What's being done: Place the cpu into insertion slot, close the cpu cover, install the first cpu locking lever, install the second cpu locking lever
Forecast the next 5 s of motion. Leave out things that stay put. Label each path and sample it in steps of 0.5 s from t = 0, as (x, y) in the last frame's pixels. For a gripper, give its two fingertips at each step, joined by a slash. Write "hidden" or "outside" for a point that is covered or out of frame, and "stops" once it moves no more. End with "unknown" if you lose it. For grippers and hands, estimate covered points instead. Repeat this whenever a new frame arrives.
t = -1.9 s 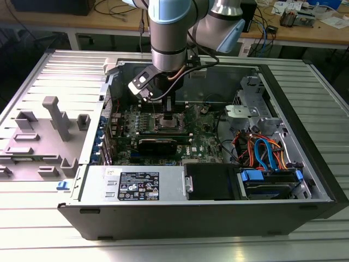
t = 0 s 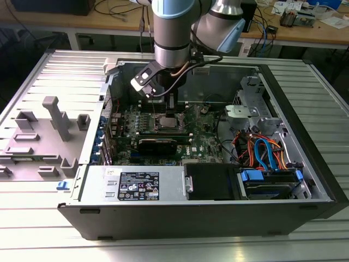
gripper: (170, 116)/(170, 116) (171, 113)/(171, 113) (171, 110)/(171, 110) (171, 108)/(171, 108) (171, 107)/(171, 107) (175, 107)/(175, 107) (179, 107)/(179, 107) (184, 108)/(184, 107) (185, 108)/(185, 107) (187, 108)/(187, 107) (190, 107)/(190, 107)

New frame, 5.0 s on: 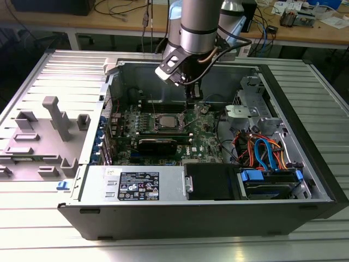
gripper: (190, 107)/(190, 107) (193, 107)/(193, 107) (198, 107)/(198, 107) (202, 107)/(202, 107) (205, 107)/(205, 107) (206, 110)/(206, 110) (204, 111)/(204, 111) (203, 111)/(203, 111) stops

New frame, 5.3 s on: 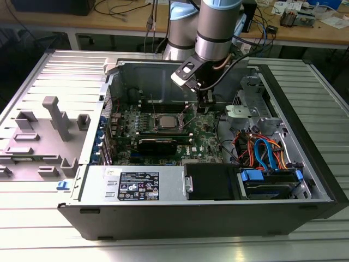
wire CPU locking lever: (189, 122) (189, 121) (188, 121) (187, 121) (187, 121) (186, 120) (184, 120) (183, 120) stops
gripper: (200, 111)/(200, 111) (199, 111)/(199, 111) (198, 111)/(198, 111) (196, 110)/(196, 110) (195, 110)/(195, 110) (194, 110)/(194, 110) (192, 110)/(192, 110) (191, 110)/(191, 110) (189, 110)/(189, 110) stops

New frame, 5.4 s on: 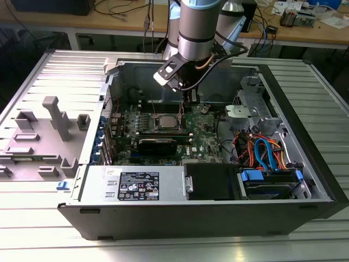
metal CPU cover: (181, 111) (175, 115) (168, 121) stops
wire CPU locking lever: (181, 120) (175, 123) (169, 128) stops
gripper: (187, 110)/(187, 110) (186, 110)/(186, 110) (186, 110)/(186, 110) (185, 110)/(185, 110) (179, 111)/(179, 111) (173, 114)/(173, 114) (166, 117)/(166, 116) (162, 119)/(162, 118) stops

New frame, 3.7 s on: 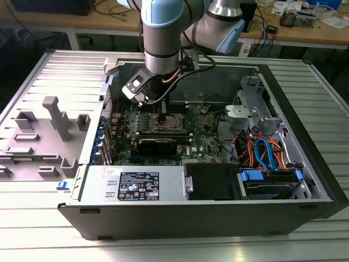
gripper: (162, 119)/(162, 119) (162, 120)/(162, 120) (162, 120)/(162, 120) (162, 120)/(162, 120) (162, 121)/(162, 121) (162, 121)/(162, 121) (162, 120)/(162, 120) (167, 120)/(167, 120) (170, 120)/(170, 120) stops

